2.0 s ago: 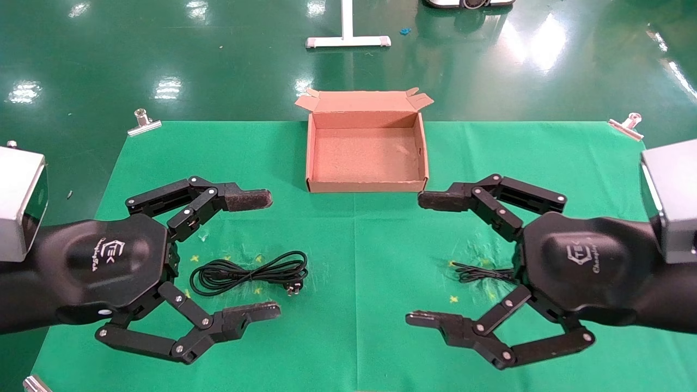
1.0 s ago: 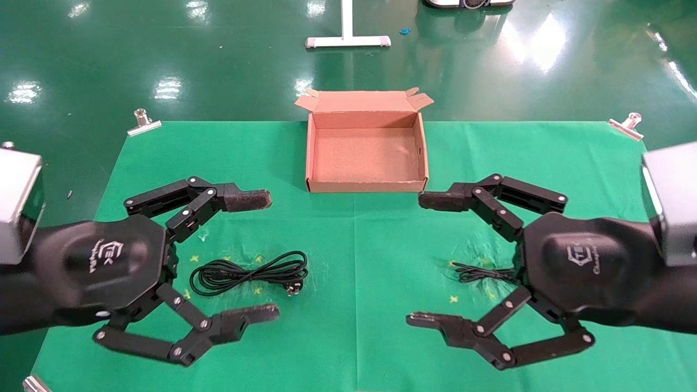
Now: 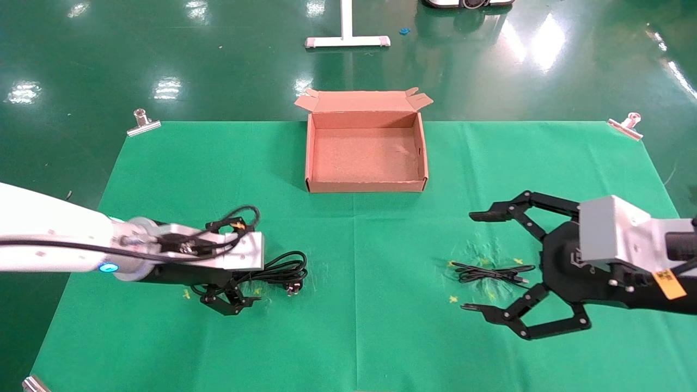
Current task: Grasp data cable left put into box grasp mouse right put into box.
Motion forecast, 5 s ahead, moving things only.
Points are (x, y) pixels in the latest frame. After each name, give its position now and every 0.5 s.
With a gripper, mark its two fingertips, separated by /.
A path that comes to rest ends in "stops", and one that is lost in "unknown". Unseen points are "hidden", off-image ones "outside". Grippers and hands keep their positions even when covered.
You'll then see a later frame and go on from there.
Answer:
coiled black power cable: (249, 273) (249, 273) (249, 273) (249, 273) (249, 273) (249, 273) (251, 268) (253, 260) (256, 249) (276, 227) (361, 160)
black wired mouse: (521, 274) (521, 274) (521, 274) (521, 274) (521, 274) (521, 274) (521, 274) (521, 274) (524, 264) (535, 242) (566, 207)
robot's left gripper: (250, 296)/(255, 250) (251, 284)/(254, 241) (251, 280)/(254, 237) (251, 280)/(254, 237) (251, 280)/(254, 237) (251, 279)/(254, 238) (254, 274)/(255, 242) (256, 265)/(256, 251) (259, 262)/(259, 256) (289, 222)/(289, 216) (368, 160)/(369, 154)
robot's right gripper: (476, 298)/(481, 230) (485, 300)/(491, 233) (504, 305)/(511, 249) (502, 289)/(515, 244) (491, 291)/(508, 251) (490, 289)/(506, 251) (491, 286)/(504, 254) (491, 280)/(499, 263) (501, 263)/(503, 258) (512, 221)/(513, 219) (561, 177)/(563, 174)

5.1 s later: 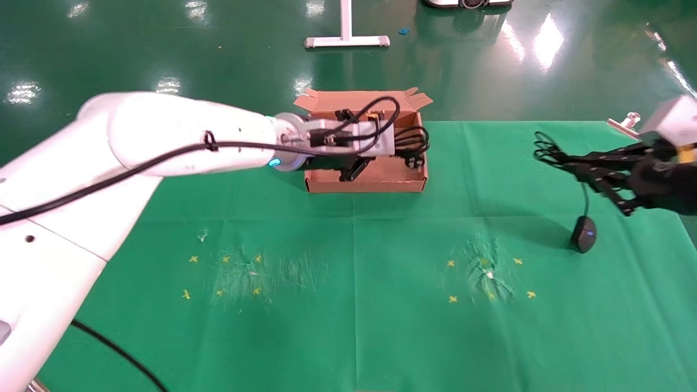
coiled black power cable: (378, 147) (369, 168) stops
black wired mouse: (573, 200) (563, 172) (512, 118) (387, 129) (350, 142) (365, 153) (357, 156) stops
robot's left gripper: (373, 157)/(373, 151) (362, 152)/(361, 143) (261, 150)/(256, 126) (231, 167)/(219, 129) (231, 170)/(216, 127) (230, 170)/(216, 127) (231, 171)/(216, 127) (231, 171)/(216, 127) (231, 173)/(217, 129) (251, 210)/(236, 168) (278, 250)/(264, 205)
robot's right gripper: (573, 173)/(575, 170) (592, 125)/(594, 123) (518, 77)/(520, 74) (385, 90)/(386, 87) (377, 115)/(378, 112) (390, 121)/(391, 116) (385, 146)/(391, 132) (383, 183)/(399, 149) (392, 221)/(410, 169) (414, 276)/(425, 200) (426, 304)/(433, 216)

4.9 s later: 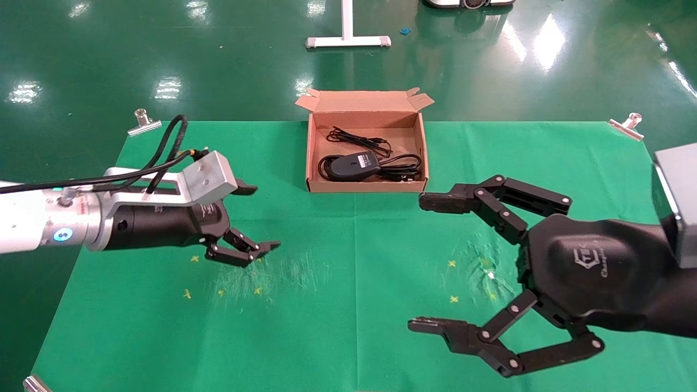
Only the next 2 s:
robot's left gripper: (273, 243)/(259, 199) (293, 271)/(280, 219) (288, 292)/(279, 220) (260, 307)/(256, 213) (264, 306)/(259, 214)

